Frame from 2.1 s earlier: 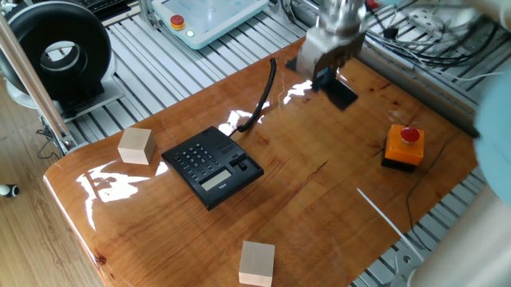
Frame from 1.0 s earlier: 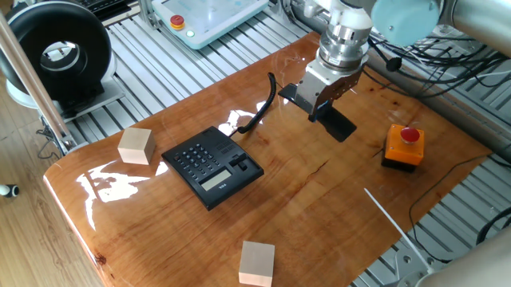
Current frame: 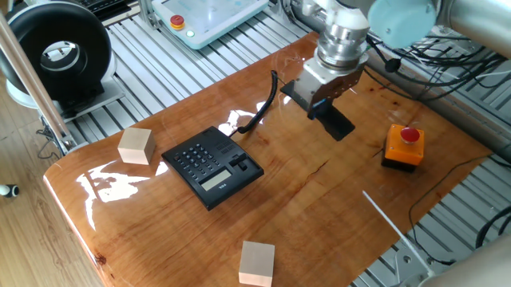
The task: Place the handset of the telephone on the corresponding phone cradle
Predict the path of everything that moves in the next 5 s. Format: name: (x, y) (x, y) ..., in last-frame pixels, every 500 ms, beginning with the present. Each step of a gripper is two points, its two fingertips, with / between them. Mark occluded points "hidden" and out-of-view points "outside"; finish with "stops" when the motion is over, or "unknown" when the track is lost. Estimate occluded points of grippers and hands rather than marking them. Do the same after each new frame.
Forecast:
black telephone handset: (317, 109) (292, 113) (265, 123) (260, 136) (262, 132) (262, 128) (260, 124) (259, 120) (249, 116) (240, 119) (226, 136)
gripper: (318, 111)/(320, 110) (291, 113)/(294, 112) (267, 128)/(270, 127) (259, 141)/(262, 140) (260, 135)/(263, 134) (264, 128)/(266, 127) (264, 125)/(267, 124) (263, 124)/(265, 123) (252, 117)/(254, 115) (244, 121)/(247, 120) (229, 137)/(232, 136)

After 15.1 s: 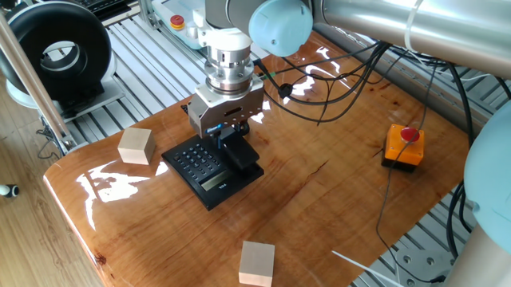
gripper: (226, 140)/(229, 139) (225, 140)/(227, 139) (221, 142)/(230, 138) (214, 143)/(231, 137) (214, 142)/(231, 136) (215, 142)/(233, 136) (210, 144)/(236, 134) (209, 143)/(235, 133) (217, 139)/(234, 133) (226, 133)/(229, 132) (234, 118)/(237, 117)

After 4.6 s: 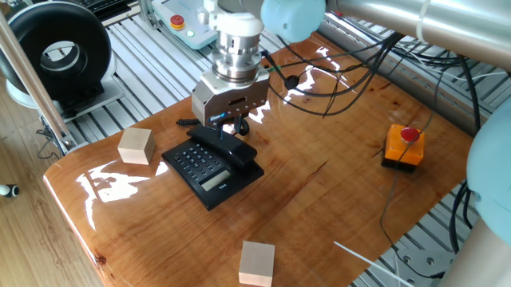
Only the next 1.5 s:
gripper: (227, 132)/(230, 131) (235, 116)/(238, 115) (244, 111)/(246, 110) (248, 108)/(250, 107)

